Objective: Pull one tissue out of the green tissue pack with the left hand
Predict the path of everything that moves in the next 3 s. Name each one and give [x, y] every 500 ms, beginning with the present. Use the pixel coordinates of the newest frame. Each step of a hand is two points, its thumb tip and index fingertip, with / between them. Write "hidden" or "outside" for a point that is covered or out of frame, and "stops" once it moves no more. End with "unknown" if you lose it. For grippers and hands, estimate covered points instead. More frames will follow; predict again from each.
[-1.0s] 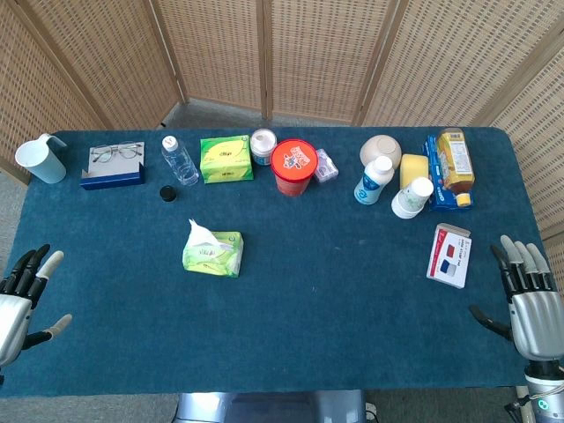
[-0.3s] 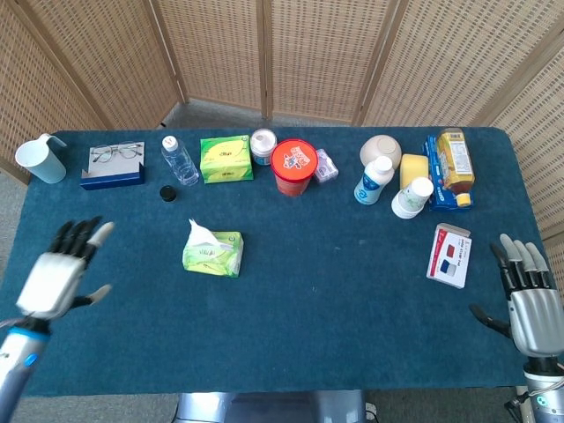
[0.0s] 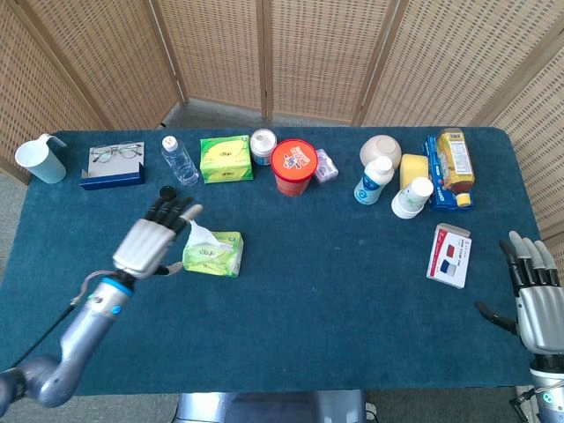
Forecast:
white tissue: [204, 237] [204, 237] [204, 240] [191, 237] [178, 270] [150, 329] [143, 344]
left robot hand: [182, 264]/[200, 207] [212, 261]/[227, 219] [202, 252]/[210, 240] [179, 255]/[187, 233] [156, 297]/[168, 273] [127, 350]/[151, 299] [92, 328]/[89, 263]
right robot hand: [477, 302]/[501, 241] [484, 302]/[513, 240] [483, 302]/[512, 240] [479, 304]/[506, 241] [476, 305]/[500, 242] [472, 307]/[493, 244] [469, 308]/[490, 246]

